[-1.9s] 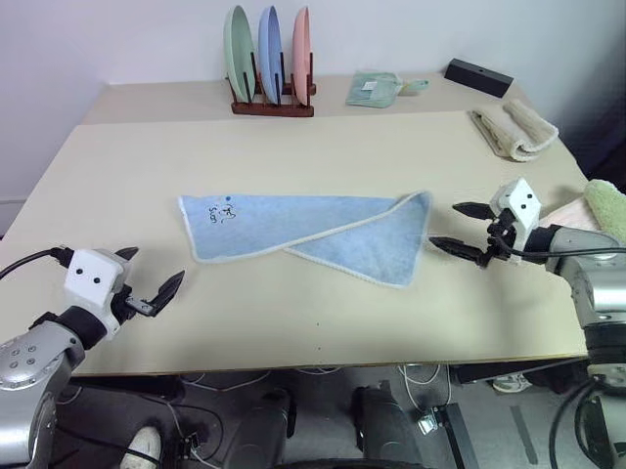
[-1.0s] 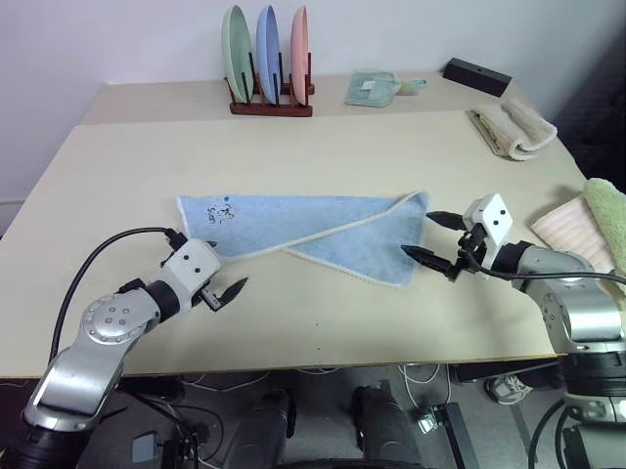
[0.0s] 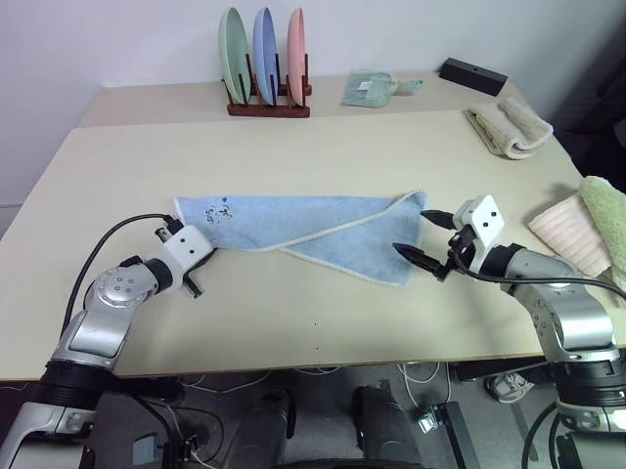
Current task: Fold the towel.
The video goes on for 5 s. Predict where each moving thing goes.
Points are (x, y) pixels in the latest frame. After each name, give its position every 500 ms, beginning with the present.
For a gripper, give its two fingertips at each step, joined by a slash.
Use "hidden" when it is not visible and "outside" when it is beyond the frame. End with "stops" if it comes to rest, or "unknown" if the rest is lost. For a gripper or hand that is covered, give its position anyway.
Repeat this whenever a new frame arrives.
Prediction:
light blue towel: (313, 232) (306, 235) (304, 230) (322, 203) (269, 130) (298, 252) stops
left gripper: (212, 245)/(217, 248) (198, 256)/(202, 259) (192, 251)/(196, 254) (179, 200)/(182, 203) (140, 150)/(142, 153) (153, 289)/(155, 292) (171, 259)/(174, 261) (172, 244)/(185, 255) (139, 226)/(171, 232) (256, 234)/(284, 260) (304, 246)/(329, 278)
right gripper: (420, 212)/(392, 243) (422, 176)/(402, 211) (400, 173)/(397, 195) (417, 137)/(417, 141) (432, 103)/(432, 107) (447, 266)/(447, 272) (420, 232)/(419, 237) (406, 210)/(402, 229) (439, 187)/(422, 220) (446, 256)/(421, 273) (412, 246)/(408, 253)

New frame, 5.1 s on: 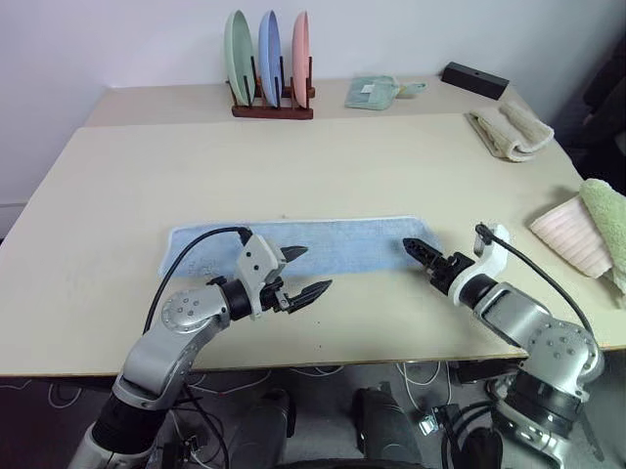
light blue towel: (298, 250) (318, 249) (338, 247) (341, 249) (340, 249) (340, 249) (340, 249) (343, 251) (318, 247) (294, 243) (280, 241)
left gripper: (308, 248)/(333, 280) (306, 249)/(330, 280) (304, 249)/(328, 280) (298, 249)/(323, 279) (289, 250)/(315, 279) (273, 272)/(301, 296) (241, 292)/(276, 289) (266, 250)/(272, 253) (282, 248)/(285, 251) (298, 245)/(299, 249) (296, 238)/(297, 241)
right gripper: (403, 238)/(405, 245) (394, 244)/(394, 249) (384, 249)/(383, 252) (383, 241)/(378, 248) (394, 212)/(386, 225) (365, 245)/(363, 249) (376, 195)/(354, 237) (366, 202)/(346, 245) (368, 205)/(349, 247) (371, 207)/(351, 249) (367, 207)/(349, 243)

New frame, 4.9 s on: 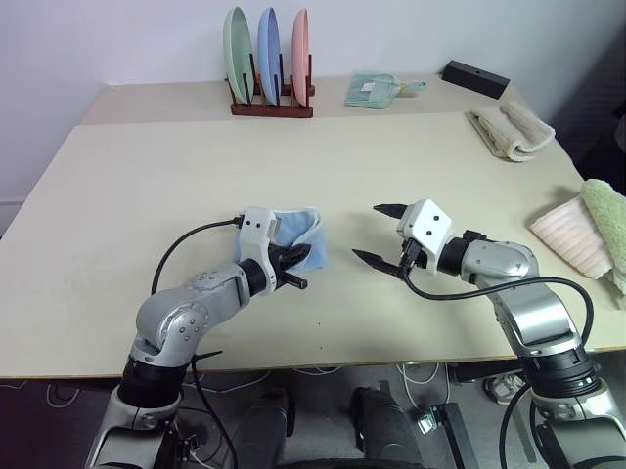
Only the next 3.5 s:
light blue towel: (280, 241) (279, 241) (276, 243) (272, 244) (271, 244) (273, 240) (393, 219) (485, 208)
left gripper: (311, 245)/(311, 249) (234, 208)/(242, 209) (247, 231)/(252, 233) (223, 245)/(227, 248) (215, 254)/(219, 256) (223, 257)/(226, 259) (254, 251)/(257, 253) (277, 245)/(280, 248)
right gripper: (373, 207)/(351, 249) (346, 206)/(341, 217) (300, 237)/(299, 242) (336, 219)/(313, 236) (307, 235)/(303, 243) (298, 233)/(300, 238) (406, 226)/(406, 230) (494, 228)/(493, 232)

